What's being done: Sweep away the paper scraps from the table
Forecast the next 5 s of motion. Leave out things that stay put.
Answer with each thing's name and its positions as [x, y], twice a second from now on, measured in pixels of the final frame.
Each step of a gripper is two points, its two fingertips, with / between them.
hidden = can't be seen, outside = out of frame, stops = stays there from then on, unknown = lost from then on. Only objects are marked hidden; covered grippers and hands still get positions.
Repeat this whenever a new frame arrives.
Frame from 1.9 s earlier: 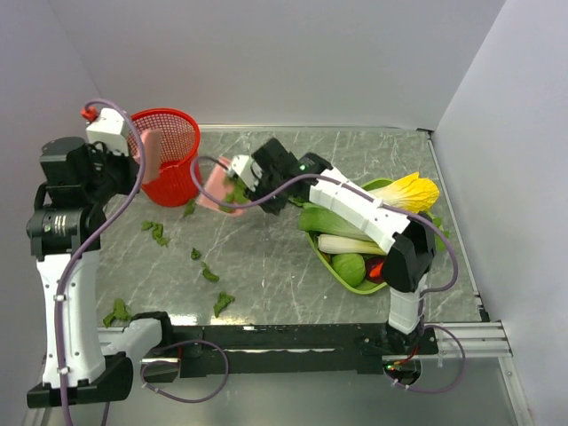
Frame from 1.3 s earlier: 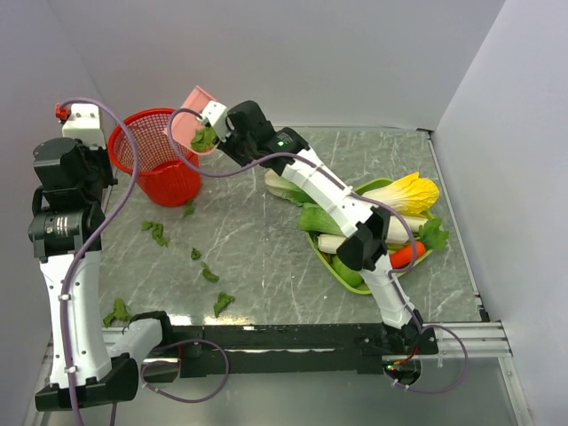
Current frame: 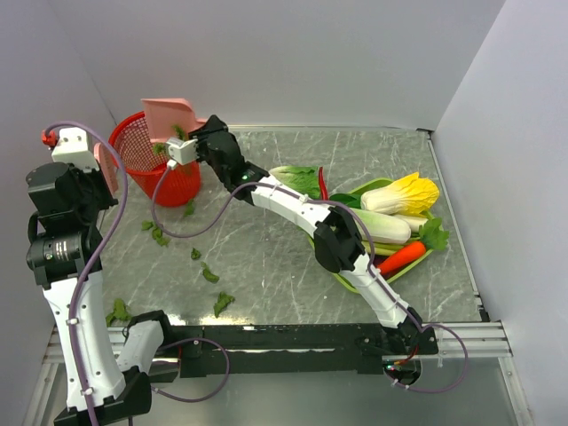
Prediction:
pink dustpan: [172, 120] [188, 93] [219, 130] [250, 232] [254, 246] [254, 249] [255, 245] [256, 231] [258, 173] [265, 183] [269, 184]
pink hand brush: [105, 170] [118, 166] [151, 172] [167, 216] [171, 239] [175, 256] [179, 262] [187, 264] [223, 286] [219, 248] [205, 217]
green paper scrap 1: [170, 139] [175, 185] [176, 188] hidden hidden hidden hidden hidden hidden hidden hidden
green paper scrap 5: [209, 273] [209, 273] [209, 273] [209, 273] [209, 273] [209, 273] [209, 273] [209, 273] hidden [199, 268] [202, 267]
green paper scrap 6: [223, 304] [223, 304] [223, 304] [223, 304] [223, 304] [223, 304] [223, 304] [223, 304] [223, 299] [224, 263] [229, 256]
robot's left gripper: [100, 179]/[101, 179] [110, 177]/[111, 177] [138, 179]/[139, 179] [155, 218]/[156, 219] [160, 245]/[160, 246] [164, 258]/[164, 259] [165, 259]/[166, 260] [171, 261]/[171, 262] [208, 279]/[209, 280] [210, 242]/[211, 243] [188, 209]/[189, 210]
robot's right gripper: [212, 124]/[212, 117] [223, 107]/[225, 100] [256, 149]/[259, 141] [292, 252]/[294, 244] [289, 270]/[292, 263] [290, 279]/[298, 265] [289, 271]/[295, 261] [289, 256]/[293, 250] [285, 206]/[290, 201] [294, 214]/[299, 209] [298, 212]/[303, 207]

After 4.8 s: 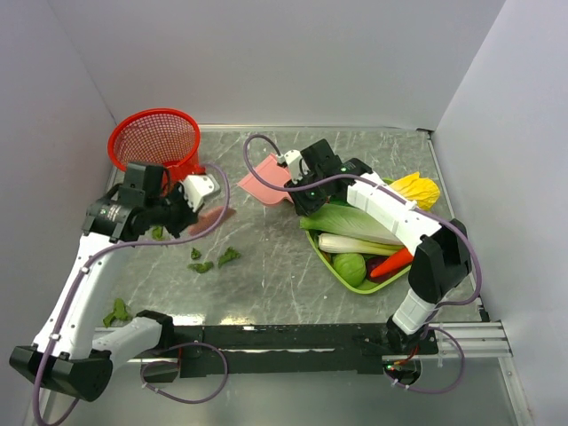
pink dustpan: [270, 181] [266, 190] [261, 199] [264, 208] [263, 201] [250, 200] [248, 209] [248, 233] [254, 246] [260, 251] [260, 252]
pink hand brush: [209, 220] [196, 211] [185, 203] [193, 205] [194, 203] [185, 193] [192, 203] [195, 225] [198, 240] [199, 248] [197, 251]
green paper scrap 2: hidden hidden [189, 209] hidden [189, 209] [189, 209] [191, 215] [200, 238] [206, 254] [208, 261] [206, 260]
green paper scrap 4: [195, 254] [195, 254] [195, 254] [195, 254] [195, 254] [195, 254] [195, 254] [197, 262] hidden hidden [198, 265]
green paper scrap 5: [201, 266] [203, 268] [205, 269] [205, 269] [205, 269] [205, 269] [205, 269] [205, 269] [205, 269] [205, 269] [216, 274]
robot's left gripper: [197, 219]/[198, 220] [182, 199]/[183, 200] [189, 198]/[190, 199] [200, 214]/[200, 215] [191, 200]/[191, 201] [190, 187]/[191, 188] [191, 195]/[191, 195] [193, 228]/[193, 228] [172, 232]/[173, 232] [194, 245]/[194, 246] [186, 245]/[187, 246]
robot's right gripper: [298, 212]/[303, 207] [293, 226]/[298, 221] [295, 228]/[300, 222] [306, 238]/[310, 231] [302, 228]/[306, 221] [287, 224]/[290, 216] [284, 231]/[287, 224] [286, 255]/[288, 248] [297, 263]/[299, 256] stops

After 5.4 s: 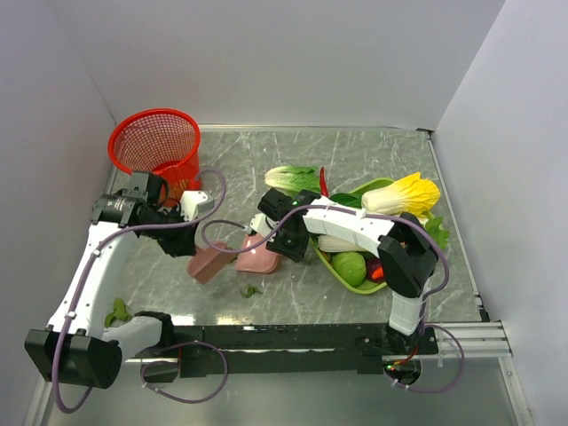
pink dustpan: [261, 253] [263, 250] [260, 197] [259, 180] [262, 186] [264, 203] [262, 193] [260, 183] [263, 195] [254, 217] [253, 246]
pink hand brush: [209, 261] [192, 254] [229, 277] [253, 269] [227, 250] [207, 242] [222, 257] [233, 264] [209, 246] [167, 233] [160, 254]
green paper scrap 5: [251, 290] [251, 290] [251, 290] [247, 288] [236, 279] [237, 279] hidden hidden [192, 274] stops
green paper scrap 6: [228, 258] [228, 258] [229, 256] [226, 257] hidden [214, 247] hidden hidden hidden [214, 247] [214, 247]
robot's left gripper: [195, 251]/[196, 252] [183, 247]/[183, 248] [212, 268]/[212, 269] [243, 258]/[243, 259] [215, 240]/[216, 241] [188, 225]/[189, 226] [213, 248]/[214, 248] [225, 253]/[226, 253] [203, 241]/[203, 242] [160, 229]/[161, 230] [159, 248]/[159, 248]
robot's right gripper: [296, 261]/[299, 254] [300, 258]/[302, 250] [293, 221]/[297, 214] [292, 208]/[297, 202] [295, 214]/[300, 208] [295, 227]/[299, 221] [297, 222]/[302, 215] [291, 209]/[296, 203] [298, 220]/[302, 213] [295, 232]/[298, 225] [290, 257]/[291, 249]

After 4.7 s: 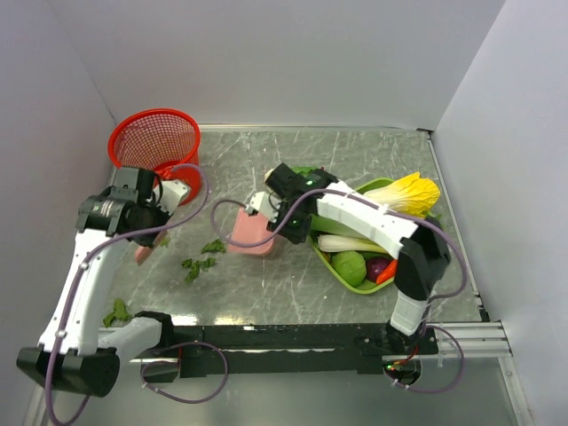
pink dustpan: [254, 233] [253, 254] [254, 254] [250, 252] [256, 252] [262, 249] [263, 247] [265, 245] [266, 249] [266, 254] [262, 254]
pink hand brush: [150, 245] [166, 260] [184, 257] [218, 243] [206, 248] [202, 260] [213, 273] [220, 272] [206, 251] [193, 239] [187, 241]
green paper scrap 2: [207, 263] [207, 263] [207, 263] [238, 258] [249, 257] [252, 253] [253, 252] [254, 249] [255, 255] [255, 260] [251, 259]
green paper scrap 4: [188, 264] [188, 264] [192, 264] [231, 262] [243, 260] [246, 255] [247, 253] [248, 250] [248, 255] [248, 262] [245, 262]
green paper scrap 5: [192, 274] [192, 274] [193, 273] [229, 285] [238, 288] [238, 288] [238, 288] [235, 282] [221, 262] [224, 252] [225, 250]
green paper scrap 6: [214, 247] [214, 247] [214, 247] [241, 245] [250, 240] [254, 235] [255, 233] [257, 231] [257, 235] [256, 240] [252, 240]
robot's left gripper: [149, 237]/[150, 238] [165, 248]/[166, 249] [184, 241]/[184, 241] [221, 231]/[221, 231] [192, 229]/[193, 229] [188, 241]/[189, 241] [196, 262]/[196, 262] [211, 261]/[211, 262] [196, 242]/[197, 243] [187, 238]/[187, 239] [178, 233]/[179, 233]
robot's right gripper: [294, 243]/[296, 235] [288, 255]/[289, 247] [289, 254]/[290, 247] [286, 254]/[287, 246] [295, 255]/[296, 248] [298, 253]/[300, 246] [299, 253]/[301, 247] [300, 253]/[303, 246] [302, 256]/[304, 249] stops

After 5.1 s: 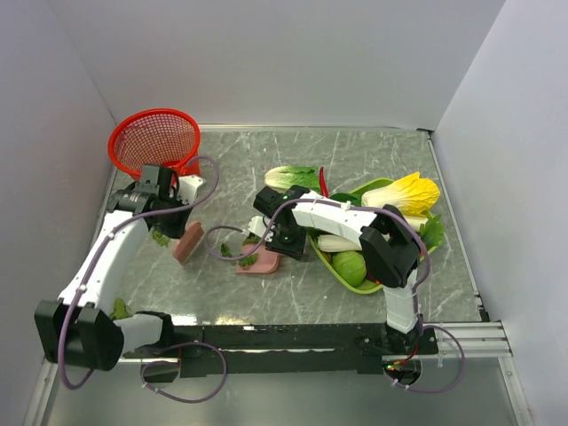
pink dustpan: [261, 254] [256, 253] [245, 244] [240, 230] [220, 186] [202, 150] [189, 128] [174, 119] [170, 116] [171, 112] [198, 110]
pink hand brush: [186, 241] [227, 233] [219, 208] [196, 175] [170, 134] [146, 114] [141, 112] [140, 113] [142, 114] [143, 116] [122, 114]
green paper scrap 2: [250, 259] [248, 259] [237, 243] [233, 228] [219, 189] [214, 159] [201, 131] [188, 124] hidden hidden hidden
green paper scrap 4: [244, 262] [243, 264] [231, 250] [225, 234] [210, 193] [205, 168] hidden hidden hidden hidden hidden
green paper scrap 5: [225, 250] [238, 260] [235, 252] [234, 242] [221, 206] [211, 173] hidden hidden hidden hidden hidden
green paper scrap 6: [251, 240] [250, 238] [248, 232] [248, 222] [234, 184] [218, 153] [202, 129] [188, 124] hidden hidden hidden
robot's left gripper: [182, 233]/[183, 234] [216, 222]/[217, 222] [210, 204]/[211, 204] [182, 173]/[183, 173] [157, 142]/[158, 142] [132, 127]/[133, 127] [126, 126]/[128, 126] [127, 132]/[128, 132] [129, 134]/[130, 134] [128, 134]/[129, 134] [102, 143]/[103, 143]
robot's right gripper: [298, 259]/[299, 252] [293, 259]/[294, 252] [282, 259]/[284, 252] [277, 247]/[279, 241] [257, 208]/[260, 201] [241, 178]/[245, 172] [232, 150]/[236, 143] [216, 130]/[217, 122] [217, 109]/[217, 103] [215, 109]/[214, 103] [241, 112]/[243, 105]

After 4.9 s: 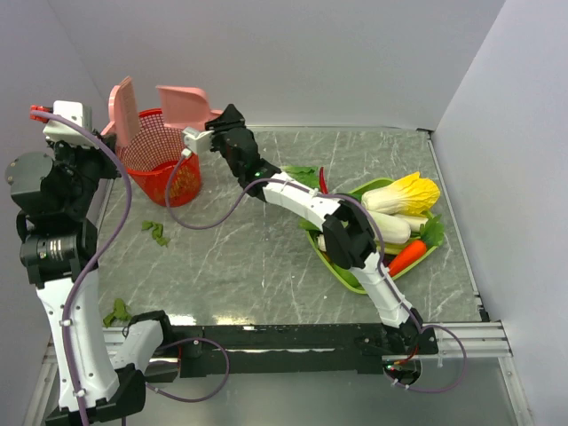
pink dustpan: [186, 107] [224, 115] [240, 159] [240, 189] [243, 195] [245, 211] [244, 218] [241, 214] [241, 212] [244, 215] [247, 216]
pink hand brush: [122, 114] hidden hidden [134, 285] [146, 260] [128, 238] [131, 232] [167, 232] [181, 245] [188, 262] [201, 257]
green paper scrap 3: [156, 233] [156, 233] [156, 233] [156, 233] [156, 233] [156, 233] [169, 237] [193, 244] [202, 248] [203, 245] [204, 239]
green paper scrap 7: [117, 312] [117, 312] [117, 312] [131, 307] [168, 285] [183, 275] [183, 275] [183, 275] [183, 275] hidden hidden
robot's left gripper: [111, 133]/[113, 133] [106, 182]/[107, 182] [103, 247]/[104, 248] [113, 282]/[114, 282] [146, 242]/[147, 242] [112, 225]/[113, 226] [132, 222]/[133, 223] [172, 234]/[173, 235] [169, 231]/[170, 232] [176, 270]/[176, 271] [200, 248]/[200, 248]
robot's right gripper: [228, 112]/[229, 105] [272, 124]/[277, 116] [281, 206]/[284, 198] [280, 215]/[284, 207] [282, 214]/[285, 206] [289, 237]/[292, 229] [286, 242]/[289, 235] [283, 239]/[286, 232] [281, 234]/[284, 227] [287, 237]/[290, 230] [288, 235]/[291, 228]

